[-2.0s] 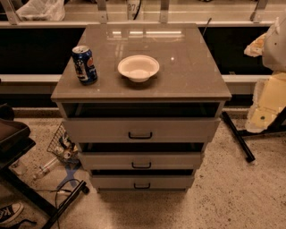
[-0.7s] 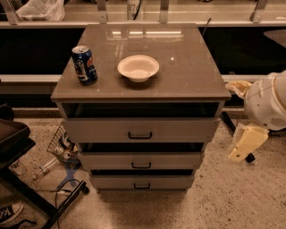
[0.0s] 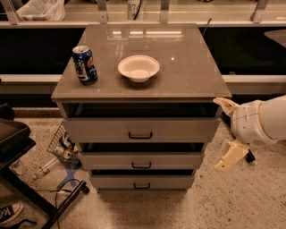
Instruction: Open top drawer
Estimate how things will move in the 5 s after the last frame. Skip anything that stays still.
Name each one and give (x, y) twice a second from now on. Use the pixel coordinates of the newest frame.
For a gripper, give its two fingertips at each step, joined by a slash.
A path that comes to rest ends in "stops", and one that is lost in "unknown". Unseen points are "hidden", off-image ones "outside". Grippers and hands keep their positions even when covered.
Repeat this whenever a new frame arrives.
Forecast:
gray top drawer: (140, 102) (140, 102) (140, 102) (140, 102) (140, 102) (140, 102) (140, 103) (140, 106) stops
robot gripper: (214, 100)/(216, 168) (206, 105)/(208, 171) (189, 114)/(191, 175) (175, 116)/(179, 174) (164, 113)/(170, 167) (164, 114)/(170, 159) (163, 116)/(165, 146) (163, 120)/(164, 137) stops

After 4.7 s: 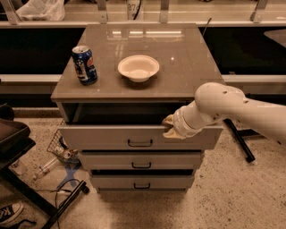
gray top drawer: (140, 108) (140, 108) (140, 108) (140, 108) (140, 108) (140, 107) (140, 108) (140, 110) (140, 113) stops
robot gripper: (163, 122)/(164, 135) (163, 122)/(164, 135) (163, 122)/(164, 135) (163, 122)/(164, 135) (163, 121)/(166, 148) (164, 112)/(172, 158) (166, 116)/(171, 158) (169, 126)/(170, 148) (170, 130)/(172, 143) stops

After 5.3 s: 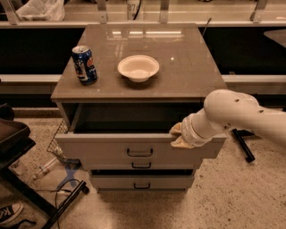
gray top drawer: (140, 114) (140, 114) (140, 114) (140, 114) (140, 114) (140, 114) (140, 114) (140, 116) (140, 121) (140, 126) (140, 130)
robot gripper: (170, 131)/(172, 144) (170, 131)/(172, 144) (170, 131)/(172, 144) (170, 131)/(172, 144) (170, 132)/(172, 149) (170, 128)/(174, 158) (172, 117)/(180, 171) (172, 129)/(177, 165) (177, 141)/(179, 163) (181, 151)/(182, 164) (183, 155)/(183, 167)

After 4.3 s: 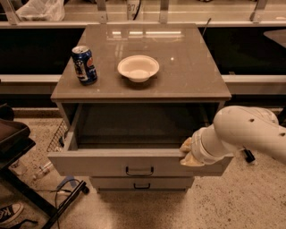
gray top drawer: (140, 125) (140, 129) (140, 132) stops
robot gripper: (181, 149)/(181, 162) (182, 154)/(183, 166) (184, 158)/(185, 169) (185, 161)/(186, 172) (185, 161)/(186, 172) (185, 161)/(185, 172) (185, 161)/(185, 172) (187, 149)/(191, 191) (188, 143)/(193, 190) (188, 140)/(193, 179) (189, 137)/(194, 168)

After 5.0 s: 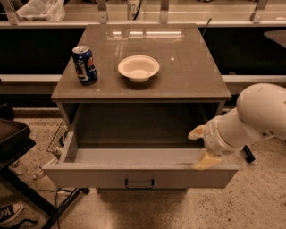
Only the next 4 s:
gray top drawer: (140, 134) (140, 134) (140, 134) (140, 135) (140, 137) (140, 146) (140, 155) (140, 161) (140, 161)
robot gripper: (189, 137)/(194, 168) (180, 141)/(184, 162) (172, 146)/(174, 157) (166, 151)/(167, 155) (165, 157)/(167, 162) (170, 169)/(171, 174) (172, 176)/(173, 181) (172, 178)/(173, 187) (173, 162)/(175, 202)

